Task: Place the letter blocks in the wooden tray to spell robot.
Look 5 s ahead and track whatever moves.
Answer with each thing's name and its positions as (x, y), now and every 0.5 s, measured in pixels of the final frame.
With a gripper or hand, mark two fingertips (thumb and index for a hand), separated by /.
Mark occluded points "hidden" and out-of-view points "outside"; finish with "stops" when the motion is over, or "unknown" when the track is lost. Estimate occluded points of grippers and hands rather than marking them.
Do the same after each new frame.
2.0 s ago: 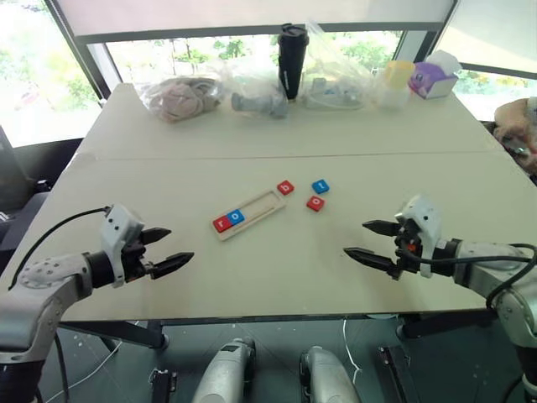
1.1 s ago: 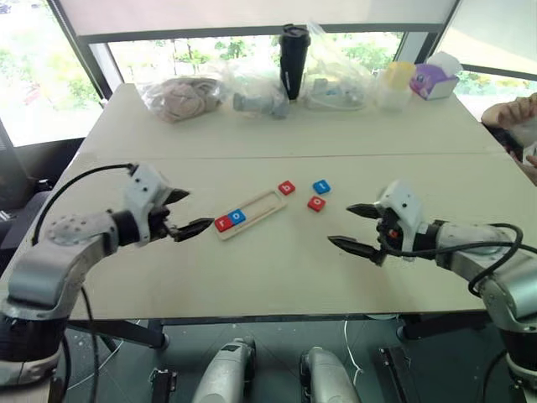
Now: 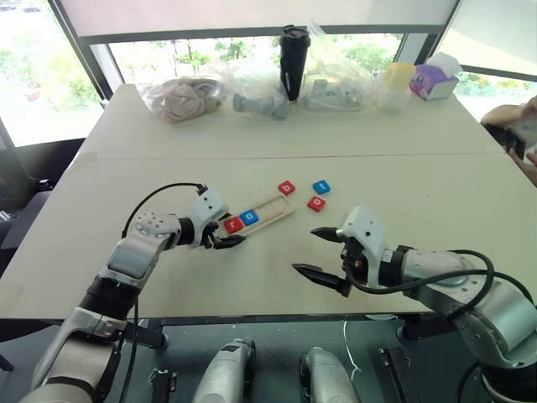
wooden tray: (256, 217) (253, 232) (249, 251) (240, 260) stops
red letter r block: (233, 224) (229, 235) (223, 250) (214, 256) stops
blue letter o block: (249, 217) (246, 231) (242, 248) (234, 256) stops
red letter b block: (287, 188) (287, 188) (287, 188) (279, 187) (277, 187) (276, 188) (292, 200) (316, 222) (341, 244) stops
left gripper: (231, 215)/(246, 238) (228, 224)/(237, 251) (225, 235)/(226, 269) (197, 212)/(204, 244) (191, 196)/(211, 221) (188, 196)/(213, 217) (202, 199)/(225, 222) (225, 204)/(244, 232) (248, 210)/(263, 242) (237, 214)/(248, 249) (234, 222)/(246, 258)
right gripper: (310, 232)/(292, 265) (324, 231)/(305, 263) (339, 232)/(320, 262) (334, 198)/(313, 222) (289, 176)/(275, 195) (277, 180)/(267, 190) (293, 193)/(280, 201) (319, 211)/(298, 221) (346, 230)/(317, 241) (365, 228)/(352, 259) (342, 232)/(344, 265)
human hand on the left: (532, 113)/(535, 107) (532, 115)/(535, 109) (533, 116)/(535, 110) (527, 109)/(534, 104) (524, 108)/(532, 102) (522, 108)/(531, 102) (522, 108)/(531, 103) stops
human hand on the right: (527, 154)/(511, 149) (527, 154)/(511, 149) (528, 155)/(511, 149) (516, 150)/(498, 144) (513, 148)/(496, 144) (511, 148)/(495, 144) (511, 149)/(495, 144) (512, 150)/(497, 144) (514, 151)/(498, 144) (511, 151)/(496, 145) (515, 153)/(500, 146)

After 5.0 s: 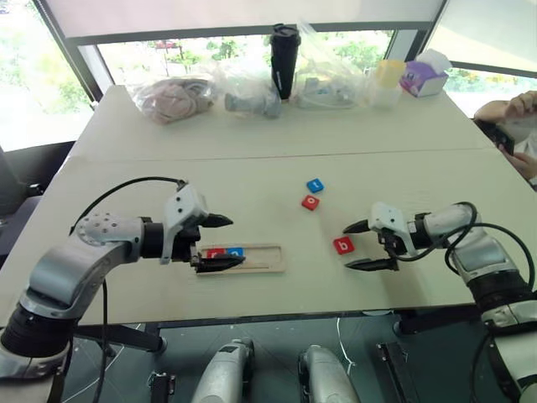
red letter b block: (343, 245) (338, 244) (267, 230) (259, 244) (251, 253) (245, 254) (243, 253) (243, 251) stops
left gripper: (234, 222)/(246, 258) (210, 236)/(220, 275) (196, 236)/(206, 273) (201, 243)/(211, 282) (201, 243)/(214, 281) (201, 242)/(214, 280) (201, 241)/(215, 278) (202, 240)/(217, 277) (204, 239)/(218, 276) (199, 229)/(213, 263) (191, 216)/(207, 249)
right gripper: (342, 232)/(344, 265) (341, 237)/(342, 254) (273, 222)/(270, 240) (265, 237)/(262, 254) (257, 244)/(253, 261) (251, 245)/(249, 262) (247, 240)/(244, 259) (245, 228)/(240, 251) (242, 216)/(235, 242) (295, 180)/(282, 203) (319, 192)/(304, 211)

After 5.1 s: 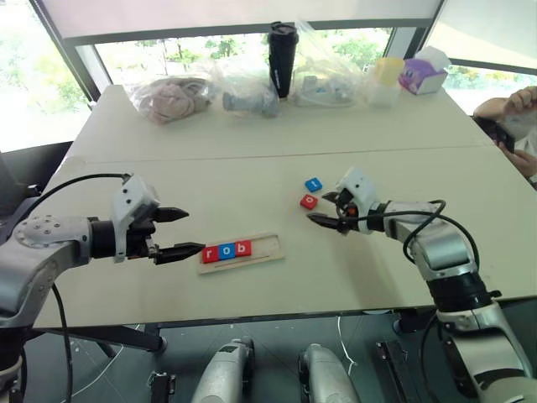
red letter o block: (309, 201) (308, 201) (308, 201) (308, 201) (308, 201) (308, 201) (309, 201) (313, 217) (317, 233) (319, 244) (314, 246)
left gripper: (190, 214)/(206, 246) (191, 232)/(205, 267) (195, 242)/(208, 278) (199, 242)/(213, 279) (206, 231)/(222, 266) (218, 211)/(235, 243) (226, 199)/(244, 230) (234, 209)/(249, 243) (242, 218)/(254, 255) (245, 225)/(254, 264) (238, 229)/(246, 269)
right gripper: (321, 196)/(306, 215) (266, 222)/(261, 252) (249, 227)/(246, 259) (246, 225)/(243, 257) (261, 217)/(256, 246) (289, 204)/(278, 226) (313, 194)/(295, 210) (317, 210)/(301, 222) (321, 226)/(307, 235) (328, 228)/(305, 246) (335, 226)/(326, 259)
human hand on the left: (524, 107)/(533, 102) (523, 107)/(531, 102) (523, 107)/(531, 102) (523, 107)/(531, 102) (520, 115)/(523, 113) (515, 127)/(509, 130) (509, 140)/(495, 148) outside outside outside outside
human hand on the right: (515, 150)/(499, 144) (513, 148)/(497, 143) (513, 149)/(497, 144) (513, 150)/(497, 143) (517, 151)/(501, 144) (522, 153)/(507, 147) (524, 160)/(510, 157) (523, 153)/(509, 157) (521, 147)/(507, 157) (520, 144)/(504, 154) (518, 147)/(496, 141)

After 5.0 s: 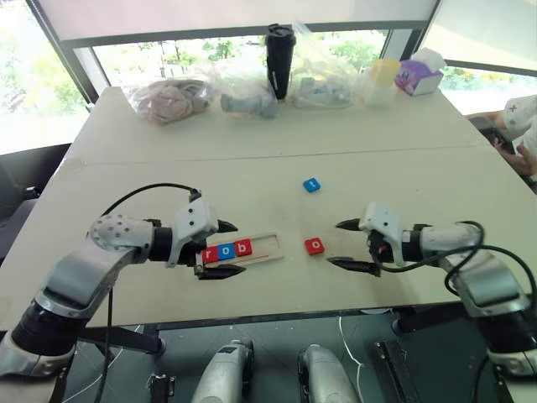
red letter o block: (314, 246) (316, 246) (293, 224) (265, 243) (258, 243) (255, 243) stops
left gripper: (238, 229)/(246, 269) (228, 243)/(233, 286) (210, 242)/(217, 282) (201, 245)/(211, 285) (205, 240)/(216, 278) (208, 239)/(220, 276) (211, 239)/(222, 276) (211, 235)/(222, 271) (211, 233)/(222, 269) (212, 229)/(225, 265) (211, 227)/(223, 264)
right gripper: (335, 226)/(326, 259) (317, 233)/(317, 258) (299, 216)/(296, 233) (269, 233)/(272, 250) (262, 233)/(263, 250) (258, 233)/(260, 251) (255, 235)/(257, 252) (254, 231)/(255, 253) (252, 213)/(254, 250) (268, 201)/(267, 237) (265, 207)/(263, 243)
human hand on the left: outside (495, 124)/(487, 128) (518, 149)/(508, 160) (520, 143)/(514, 154) (521, 144)/(513, 158) stops
human hand on the right: (518, 147)/(496, 141) (524, 155)/(505, 149) (532, 174)/(522, 167) (533, 174)/(523, 166) (523, 168)/(513, 164) stops

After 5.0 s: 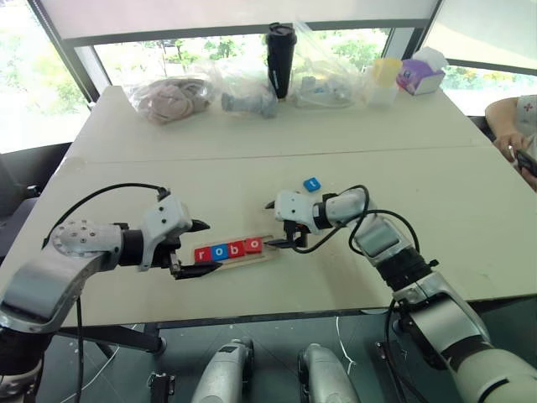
blue letter t block: (311, 185) (311, 185) hidden (310, 185) (311, 185) (316, 183) (328, 201) (323, 233) (320, 237) (317, 240) (313, 238)
left gripper: (211, 227)/(223, 264) (212, 226)/(224, 263) (220, 202)/(235, 238) (230, 169)/(249, 201) (227, 175)/(247, 204) (229, 178)/(249, 208) (243, 197)/(259, 231) (254, 221)/(264, 259) (244, 225)/(253, 264) (234, 228)/(242, 269) (228, 231)/(237, 271)
right gripper: (265, 207)/(263, 243) (266, 199)/(264, 235) (300, 174)/(288, 200) (331, 158)/(309, 171) (320, 168)/(301, 181) (317, 176)/(306, 183) (329, 195)/(316, 201) (323, 226)/(312, 235) (320, 226)/(313, 246) (317, 227)/(314, 257) (316, 231)/(315, 248)

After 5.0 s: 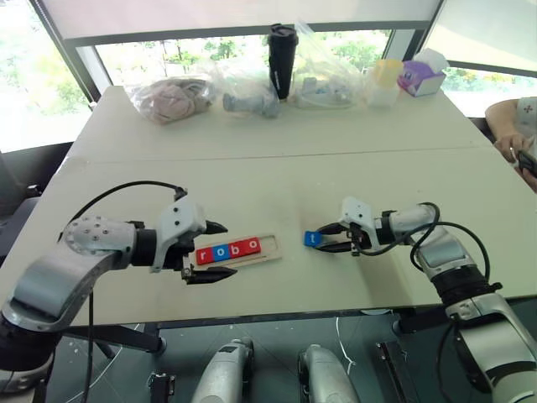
blue letter t block: (313, 238) (277, 233) (270, 245) (267, 243) (266, 243) (264, 243) (264, 241) (264, 238) stops
left gripper: (228, 231)/(237, 271) (213, 234)/(222, 274) (211, 237)/(223, 275) (212, 234)/(226, 271) (214, 233)/(228, 270) (214, 232)/(230, 268) (213, 231)/(229, 266) (214, 232)/(230, 268) stops
right gripper: (316, 231)/(315, 248) (280, 222)/(281, 241) (273, 235)/(275, 253) (269, 234)/(273, 251) (268, 233)/(272, 251) (266, 233)/(270, 251) (262, 229)/(266, 253) (266, 220)/(269, 247) (268, 217)/(270, 244) (264, 217)/(266, 245) (262, 218)/(264, 246)

